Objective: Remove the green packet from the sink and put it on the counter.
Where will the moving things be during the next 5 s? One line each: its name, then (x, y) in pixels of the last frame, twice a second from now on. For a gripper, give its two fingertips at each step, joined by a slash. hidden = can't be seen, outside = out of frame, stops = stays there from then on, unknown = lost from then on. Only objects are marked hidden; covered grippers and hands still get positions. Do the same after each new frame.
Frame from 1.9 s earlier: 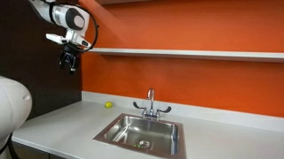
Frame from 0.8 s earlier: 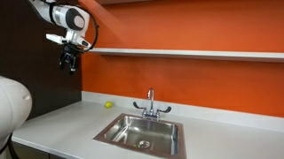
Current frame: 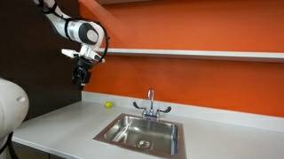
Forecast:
gripper: (82, 90)/(74, 85) (89, 100)/(83, 95) (99, 110)/(94, 104) (107, 119)/(102, 112) (114, 126)/(110, 119) (120, 132)/(115, 124) (123, 137)/(118, 129) (124, 141)/(119, 133) (125, 144)/(121, 136) stops

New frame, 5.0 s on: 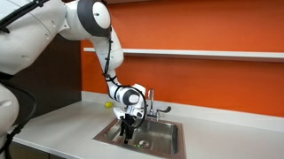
gripper: (126, 144)/(121, 136) (126, 145)/(121, 137) (126, 147)/(121, 139) (125, 147)/(122, 139) (125, 148)/(124, 140) (127, 150)/(127, 141) (128, 149)/(128, 141) (127, 151)/(128, 143) (128, 151)/(129, 143) (128, 152)/(129, 144) (129, 152)/(130, 147)

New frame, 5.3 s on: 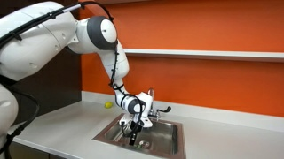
green packet: (134, 148) (134, 148) (135, 145) (136, 141) (137, 136) (136, 132) (133, 129) (131, 126) (126, 123) (121, 120) (114, 117)
gripper: (130, 151)/(130, 147) (130, 150)/(130, 147) (132, 148)/(132, 145) (135, 144)/(135, 140) (135, 139)/(135, 135) (135, 135)/(135, 132) (132, 130)/(131, 128) (130, 129)/(127, 126) (127, 128)/(124, 126) (123, 122)/(119, 121) (115, 119)/(111, 118)

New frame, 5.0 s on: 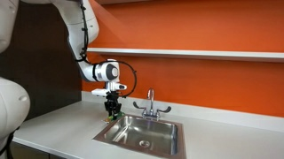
green packet: (114, 117) (107, 119) (101, 120) (96, 124) (94, 126) stops
gripper: (115, 119)/(111, 118) (107, 119)/(103, 119) (103, 120)/(97, 120) (99, 125)/(94, 124) (97, 127)/(91, 126) (100, 125)/(88, 124) (100, 122)/(88, 120) (99, 123)/(86, 120) (96, 125)/(84, 122) stops

